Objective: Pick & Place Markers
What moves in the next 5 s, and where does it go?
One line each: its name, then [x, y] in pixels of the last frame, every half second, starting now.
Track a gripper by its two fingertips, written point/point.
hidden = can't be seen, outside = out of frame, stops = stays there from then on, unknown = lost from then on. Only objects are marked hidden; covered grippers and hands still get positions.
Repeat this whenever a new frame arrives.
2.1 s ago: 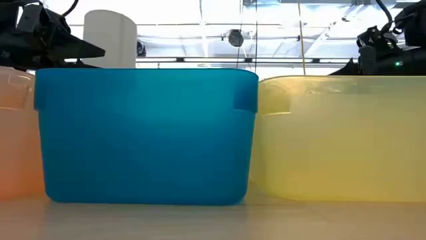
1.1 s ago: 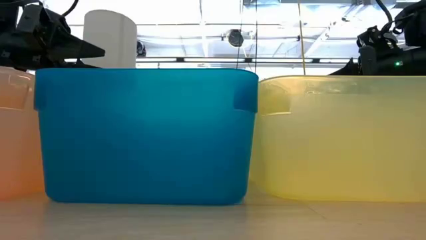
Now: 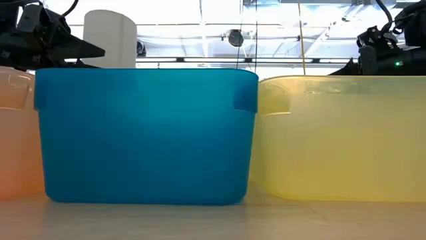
robot's right gripper: [319, 93]/[319, 93] [319, 93]/[319, 93] [319, 93]/[319, 93] [319, 93]/[319, 93] [318, 89]/[318, 89] [316, 74]/[316, 74] [316, 68]/[316, 68] [313, 83]/[319, 90] [328, 132]/[337, 133] [334, 138]/[343, 138] [333, 146]/[341, 145]

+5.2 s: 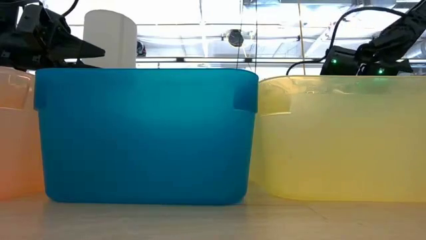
light green marker: hidden hidden hidden hidden hidden [275, 36] [254, 29] [249, 30] [245, 30] [246, 29] hidden
robot's left gripper: [112, 73]/[105, 53] [112, 73]/[105, 53] [112, 73]/[105, 53] [112, 73]/[105, 53] [112, 73]/[105, 53] [115, 61]/[112, 38] [141, 62]/[142, 41] [220, 33]/[223, 8] [247, 17]/outside [250, 12]/[251, 10] outside
robot's right gripper: [335, 148]/[343, 147] [345, 156]/[350, 155] [328, 147]/[330, 147] [290, 100]/[291, 101] [279, 51]/[278, 52] [273, 38]/[272, 40] [250, 35]/[249, 37] [240, 43]/[240, 45] [242, 33]/[241, 34] [242, 31]/[241, 33] [242, 40]/[240, 45]

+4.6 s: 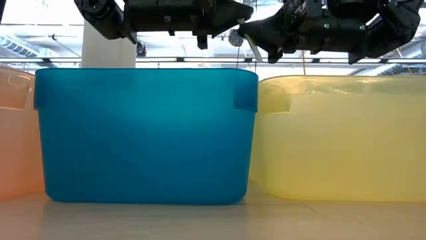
robot's left gripper: [249, 9]/[250, 7] [168, 6]/[167, 1] [97, 83]/[96, 74] [123, 53]/[113, 23] outside outside outside outside outside stops
robot's right gripper: [242, 32]/[241, 34] [243, 37]/[241, 43] [256, 6]/[254, 13] [274, 53]/[276, 58] [340, 120]/[346, 117] [358, 139]/[364, 136] [381, 141]/[381, 140] [380, 151]/[380, 151] [356, 137]/[356, 136] [334, 127]/[339, 126] [349, 153]/[355, 149]

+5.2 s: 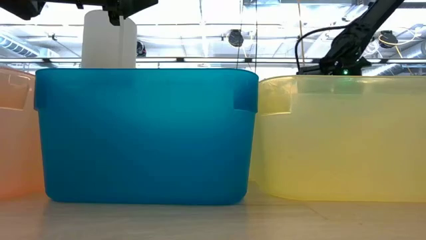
dark brown marker: hidden hidden hidden [254, 19] [236, 14] [224, 15] [162, 17] [100, 20] [63, 21] hidden hidden
robot's left gripper: outside outside outside [185, 16]/[188, 5] [223, 24]/[224, 12] [249, 20]/[253, 7] [252, 15]/[253, 13] [195, 8]/[194, 5] [96, 83]/[97, 78] [77, 103]/[80, 92] [127, 10]/[127, 2]
robot's right gripper: [355, 158]/[360, 155] [359, 157]/[359, 156] [296, 94]/[296, 94] [248, 4]/[248, 5] outside/[237, 0] outside outside/[236, 2] [251, 12]/[249, 21] outside/[250, 1] [258, 4]/[254, 12] [270, 48]/[272, 51]

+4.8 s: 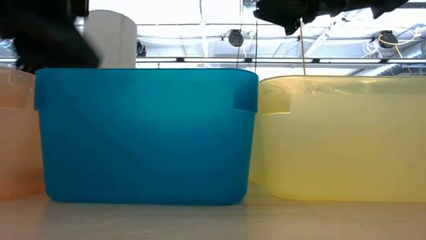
light green marker: hidden hidden hidden hidden hidden hidden hidden hidden [272, 33] [268, 30] [263, 26]
robot's left gripper: [104, 67]/[104, 56] [125, 18]/[128, 14] [147, 47]/[151, 46] [160, 48]/[168, 39] [172, 49]/[173, 37] [176, 25]/[173, 9] [176, 26]/[173, 10] [177, 23]/[174, 6] [190, 12]/outside [226, 6]/outside [262, 4]/outside
robot's right gripper: [259, 11]/[256, 19] [299, 91]/[304, 90] [319, 128]/[326, 125] [323, 132]/[330, 129] [328, 148]/[335, 145] [348, 166]/[353, 163] [365, 169]/[366, 169] [317, 129]/[317, 130] [274, 41]/[273, 42] [262, 25]/[261, 26] [261, 26]/[260, 27]

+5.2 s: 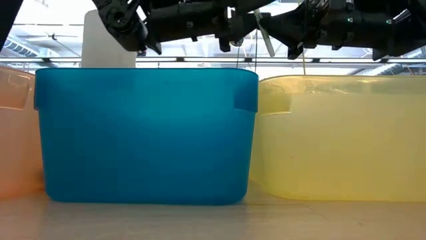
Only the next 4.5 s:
light green marker: [261, 24] [253, 14] [191, 13] [73, 43] [61, 65] hidden hidden hidden hidden hidden
robot's left gripper: [269, 13]/outside [270, 2]/outside outside [115, 40]/[114, 35] [88, 85]/[85, 72] [80, 60]/[68, 25] outside outside [138, 8]/outside [139, 9]/outside
robot's right gripper: [261, 25]/[261, 27] [262, 25]/[261, 27] [265, 32]/[263, 39] [275, 13]/[272, 21] [276, 15]/[273, 23] [276, 22]/[273, 29] [276, 28]/[273, 35] [297, 92]/[303, 91] [321, 123]/[330, 122] [323, 142]/[332, 140]

